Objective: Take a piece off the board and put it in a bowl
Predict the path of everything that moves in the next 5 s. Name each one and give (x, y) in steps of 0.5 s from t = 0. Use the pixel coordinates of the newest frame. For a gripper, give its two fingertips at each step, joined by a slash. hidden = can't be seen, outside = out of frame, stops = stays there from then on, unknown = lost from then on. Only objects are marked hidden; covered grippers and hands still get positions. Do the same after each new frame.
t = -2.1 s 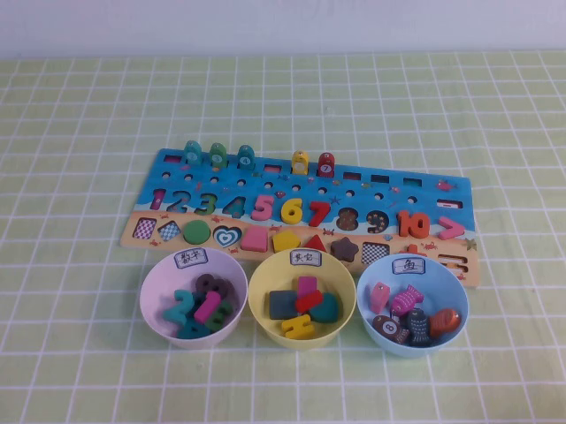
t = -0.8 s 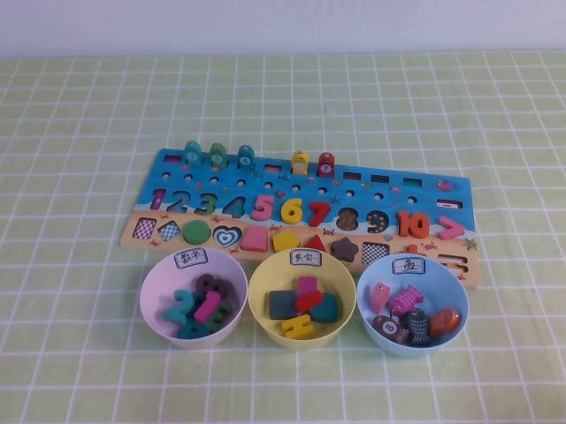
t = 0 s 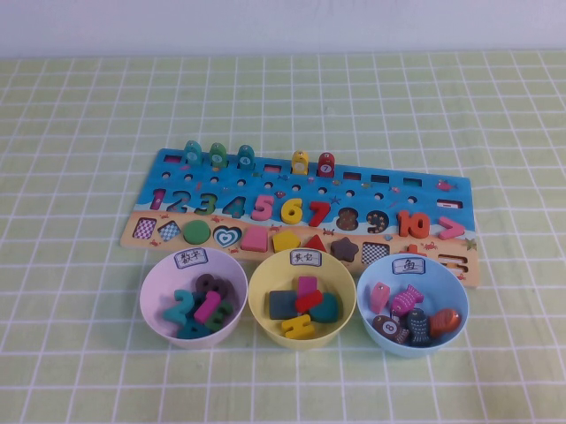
robot's right gripper: outside outside outside outside (532, 189)/(532, 189) (463, 196)/(469, 191) (456, 207)/(461, 181) (457, 194)/(457, 169) (453, 213)/(453, 189) (451, 222)/(450, 200) (457, 227)/(455, 206)

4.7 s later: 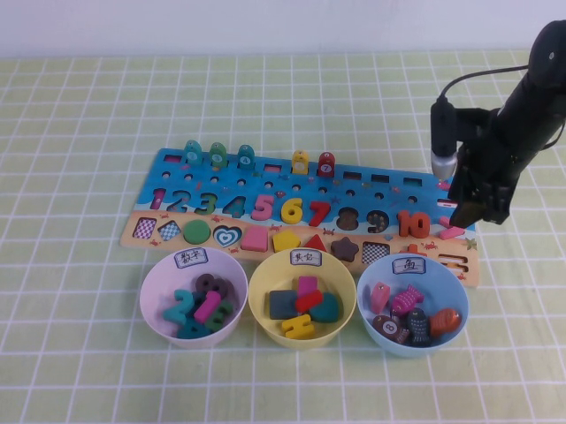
pink greater-than sign piece: (451, 228) (451, 228) (451, 228) (446, 223) (450, 193) (454, 162) (380, 208) hidden (279, 314) stops
robot's right gripper: (457, 222)/(456, 201) (456, 233)/(454, 212) (453, 237)/(451, 216) (443, 237)/(440, 217) (447, 235)/(446, 216) (446, 192)/(447, 172) (407, 196)/(406, 171) (297, 288)/(294, 264) (276, 301)/(278, 259) (287, 224)/(288, 223) (387, 208)/(387, 208)

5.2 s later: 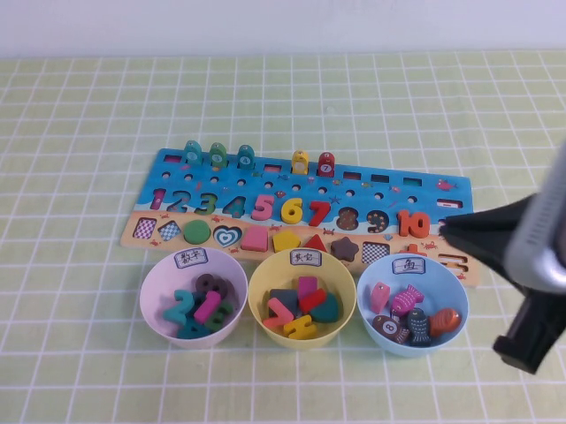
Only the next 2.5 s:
robot's right gripper: (447, 233)/(447, 233) outside outside outside outside outside

